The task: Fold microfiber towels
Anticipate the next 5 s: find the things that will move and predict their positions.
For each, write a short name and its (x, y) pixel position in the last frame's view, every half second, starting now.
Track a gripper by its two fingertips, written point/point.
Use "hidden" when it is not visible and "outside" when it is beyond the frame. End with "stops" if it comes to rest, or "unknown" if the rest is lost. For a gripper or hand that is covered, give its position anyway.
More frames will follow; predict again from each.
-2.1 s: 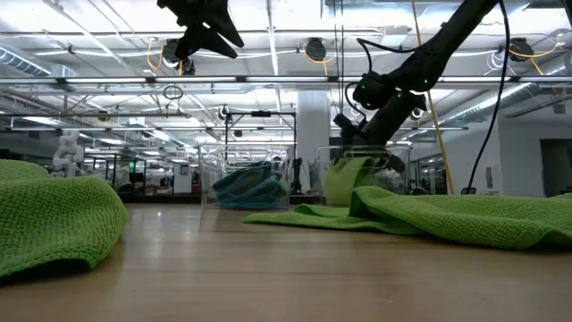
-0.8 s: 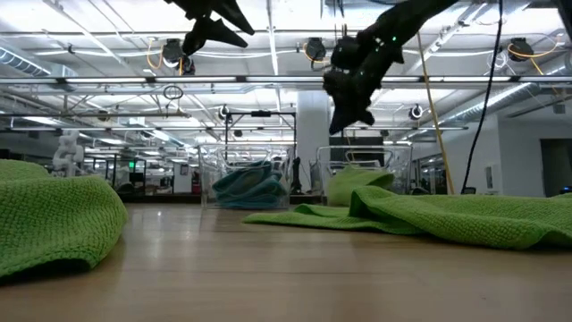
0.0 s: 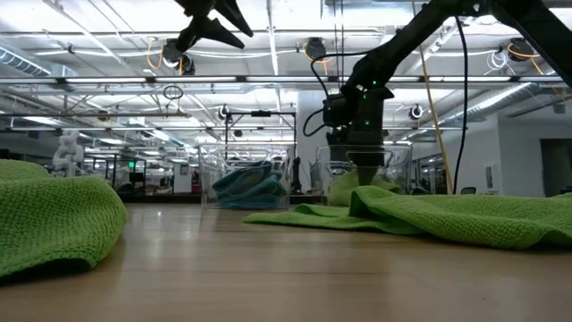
green microfiber towel: (47, 218) (47, 218) (47, 218) (47, 218) (47, 218) (47, 218) (47, 218) (47, 218) (82, 183) (152, 143) (223, 103)
robot's left gripper: (246, 48)/(254, 37) (245, 49)/(252, 39) (246, 47)/(254, 36) (243, 50)/(251, 40) (202, 83)/(211, 70) (44, 160)/(70, 148) (27, 193)/(20, 188) (2, 219)/outside (147, 98)/(147, 98) (235, 2)/(235, 2) outside
robot's right gripper: (366, 189)/(366, 189) (366, 175)/(366, 175) (356, 196)/(356, 196) (358, 187)/(358, 187) (349, 127)/(349, 127) (344, 45)/(344, 45) (331, 2)/(331, 2) outside (336, 35)/(336, 35) outside/(301, 11) outside/(298, 1)

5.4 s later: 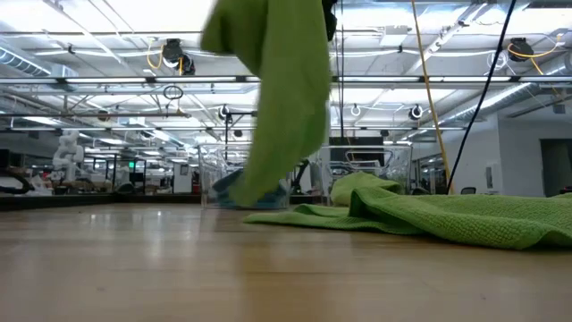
green microfiber towel: (279, 72) (254, 93) (243, 119) (250, 152) (259, 155) (274, 150) (286, 138) (303, 142) (313, 145) (318, 145) (320, 145)
robot's left gripper: outside outside outside outside outside (298, 37)/(324, 7) (252, 73)/(273, 64) (229, 89)/(239, 75) (247, 165)/(272, 151) (267, 207)/(305, 190) (276, 210)/(303, 198)
robot's right gripper: outside outside/(284, 9) (282, 18)/(282, 18) outside outside outside outside outside outside outside outside

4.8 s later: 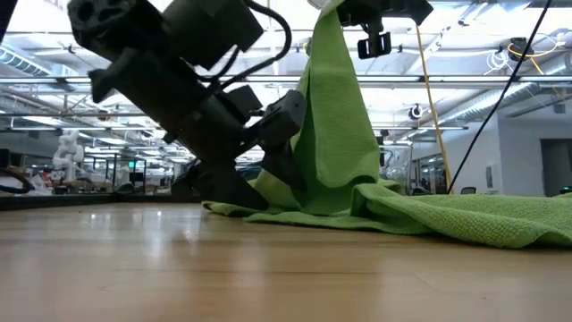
green microfiber towel: (320, 145) (320, 145) (295, 103) (290, 103) (344, 125) (317, 116) (334, 132) (351, 148) (357, 163) (348, 158) (349, 153)
green microfiber towel: (433, 217) (427, 217) (353, 192) (317, 206) (308, 224) (311, 224) (309, 223) (307, 222) (302, 220) (297, 219) (295, 219)
robot's left gripper: (270, 206)/(307, 189) (281, 210)/(283, 209) (242, 45)/(242, 44) (210, 69)/(216, 55) (225, 52)/(225, 51) outside outside (226, 62)/(226, 62) (231, 106)/(231, 105) (235, 102)/(236, 102) (225, 87)/(225, 87)
robot's right gripper: outside (337, 0)/(337, 0) outside outside outside outside outside (449, 75)/(449, 75) (422, 110)/(422, 110) (431, 108)/(431, 108) (484, 113)/(484, 113)

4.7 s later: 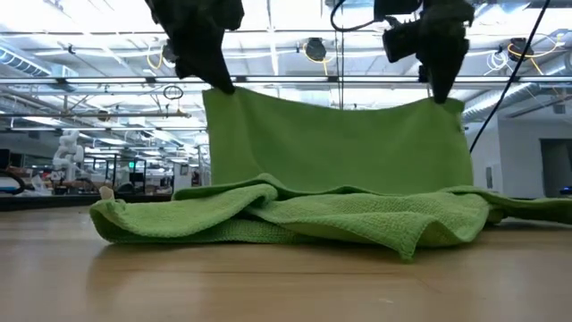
green microfiber towel: (344, 156) (352, 151) (349, 146) (339, 141) (333, 141) (333, 148) (337, 157) (334, 168) (332, 178) (345, 185) (357, 192)
robot's left gripper: (233, 95)/(233, 94) (223, 84)/(223, 83) (224, 69)/(224, 68) (229, 50)/(229, 49) (232, 42)/(232, 42) (222, 59)/(222, 58) (217, 75)/(217, 75) (213, 97)/(213, 97) (222, 98)/(222, 91) (224, 94)/(235, 73) (226, 156)/(224, 144)
robot's right gripper: (442, 103)/(442, 103) (504, 111)/(504, 111) (479, 103)/(479, 103) (461, 90)/(461, 90) (427, 98)/(427, 98) (434, 116)/(434, 116) (473, 131)/(473, 131) (513, 146)/(513, 146) (521, 143)/(523, 157) (511, 114)/(518, 147) (503, 102)/(511, 135)

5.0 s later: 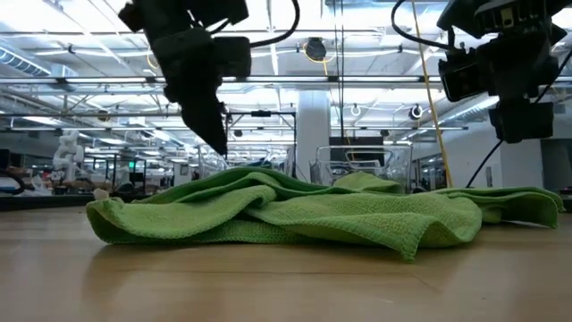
green microfiber towel: (357, 192) (357, 192) (357, 192) (351, 193) (338, 193) (304, 188) (275, 170) (273, 162) (280, 161) (295, 161) (304, 157)
green microfiber towel: (289, 219) (289, 219) (289, 219) (288, 219) (285, 219) (276, 220) stops
robot's left gripper: (226, 156)/(224, 144) (225, 179)/(222, 176) (228, 188)/(223, 186) (217, 221)/(214, 221) (190, 176)/(190, 175) (172, 162)/(172, 161) (188, 104)/(188, 103) (196, 93)/(196, 92) (210, 81)/(211, 78) (174, 131)/(179, 108) (203, 161)/(211, 133)
robot's right gripper: (503, 102)/(511, 135) (476, 112)/(481, 139) (457, 138)/(461, 150) (457, 133)/(461, 146) (427, 140)/(432, 151) (384, 115)/(388, 130) (239, 50)/(242, 95) (201, 64)/(198, 98) (204, 88)/(204, 89) (233, 95)/(233, 95) (238, 62)/(238, 62)

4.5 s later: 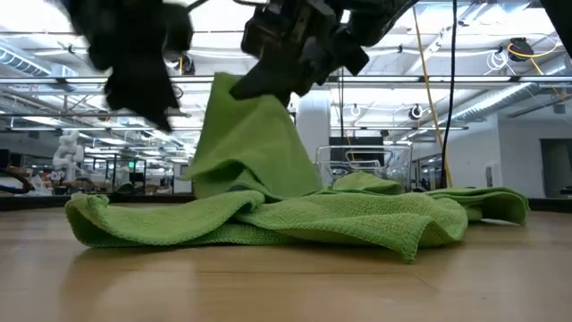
green microfiber towel: (295, 161) (304, 157) (313, 152) (325, 133) (337, 114) (313, 90) (278, 57) (286, 56) (264, 105) (264, 125) (279, 125)
robot's left gripper: (174, 131)/(179, 108) (203, 161)/(211, 133) (235, 161)/(234, 129) (234, 152)/(234, 150) outside outside outside outside (151, 17)/(151, 16) (186, 32)/(186, 31) outside
robot's right gripper: (233, 95)/(233, 95) (238, 62)/(238, 62) (239, 68)/(239, 68) (241, 70)/(241, 70) outside outside outside outside (239, 20)/(239, 21) (277, 53)/(277, 53) (312, 58)/(312, 58)

